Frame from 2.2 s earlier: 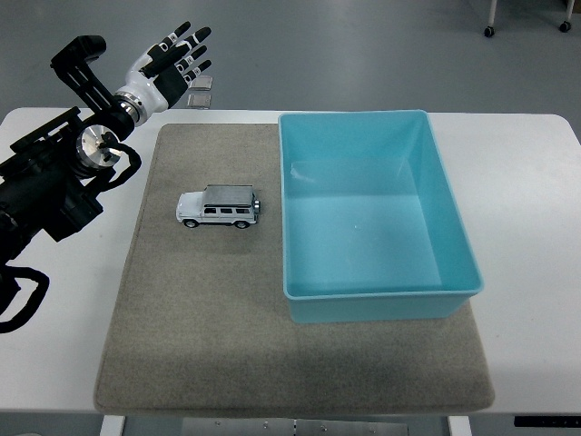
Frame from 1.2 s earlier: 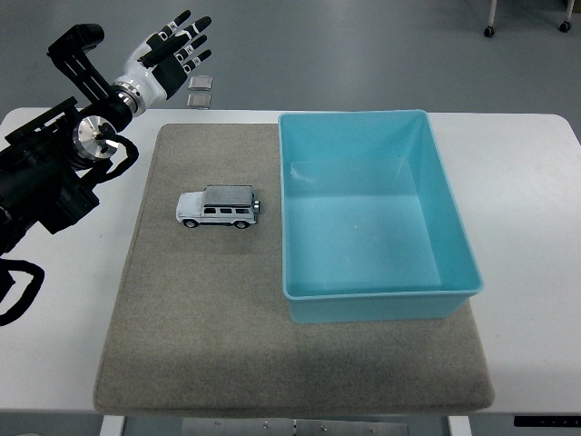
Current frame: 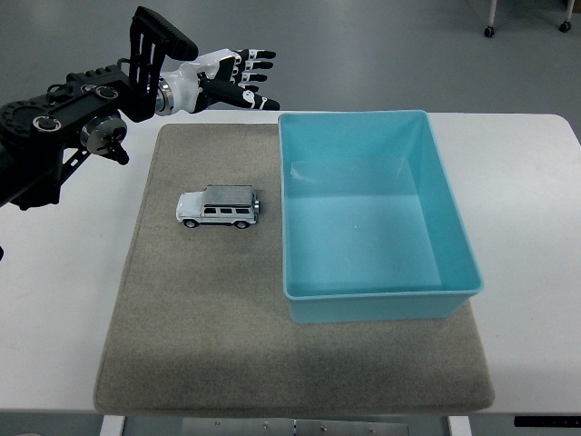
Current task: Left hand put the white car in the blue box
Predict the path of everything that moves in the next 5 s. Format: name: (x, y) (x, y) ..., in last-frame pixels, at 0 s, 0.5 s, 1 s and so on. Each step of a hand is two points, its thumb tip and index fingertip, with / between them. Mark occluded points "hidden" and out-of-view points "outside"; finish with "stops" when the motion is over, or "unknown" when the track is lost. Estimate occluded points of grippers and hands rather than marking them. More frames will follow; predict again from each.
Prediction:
white toy car: (219, 206) (219, 207) (224, 213) (236, 227) (239, 227) (239, 227) (239, 227) (239, 227) (239, 227) (239, 227) (232, 227)
blue plastic box: (374, 215) (376, 217) (379, 223) (386, 234) (440, 264) stops
grey felt mat: (294, 271) (295, 272) (300, 278) (314, 294) stops
left robot hand: (278, 106)/(274, 54) (269, 162)/(291, 106) (255, 190)/(296, 135) (234, 201)/(282, 155) (233, 186)/(284, 133) (245, 198)/(299, 146) (251, 218)/(307, 169) (242, 237)/(298, 191) (240, 245)/(297, 200) (236, 247)/(289, 209) (241, 242)/(275, 221)

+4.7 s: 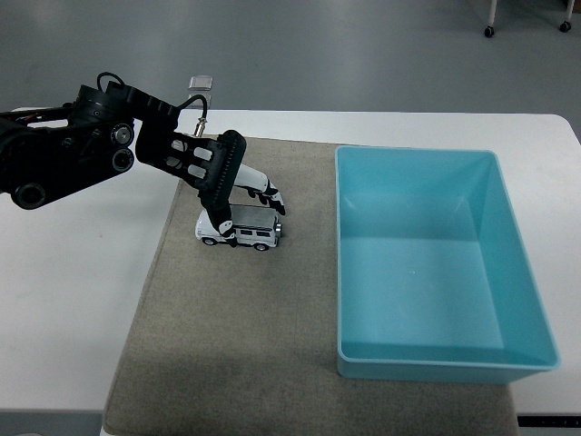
white toy car: (239, 227) (228, 227) (232, 220) (244, 201) (269, 155) (327, 155) (376, 197) (391, 235) (388, 258) (389, 274) (392, 282)
left robot hand: (234, 246)/(284, 213) (245, 239)/(269, 225) (252, 226)/(270, 218) (260, 201)/(276, 194) (285, 154)/(301, 145) (342, 156)/(361, 146) (393, 200)/(413, 192) (409, 238)/(428, 232) (405, 261)/(432, 249) (393, 268)/(445, 238) (380, 210)/(441, 155)

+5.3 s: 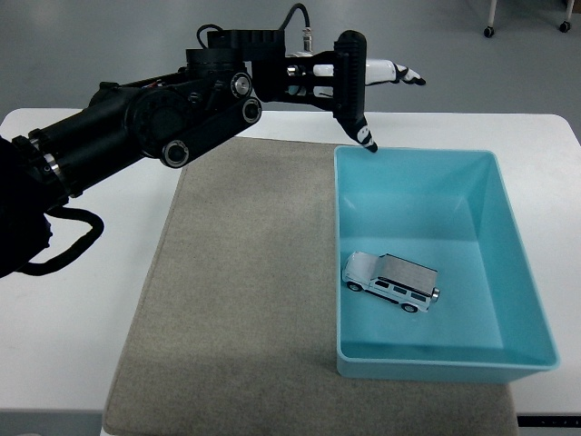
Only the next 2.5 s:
left robot hand: (375, 151)/(425, 84) (317, 80)/(321, 6) (271, 57)/(242, 10) (271, 43)/(243, 21) (247, 31)/(229, 18) (234, 19)/(214, 18)

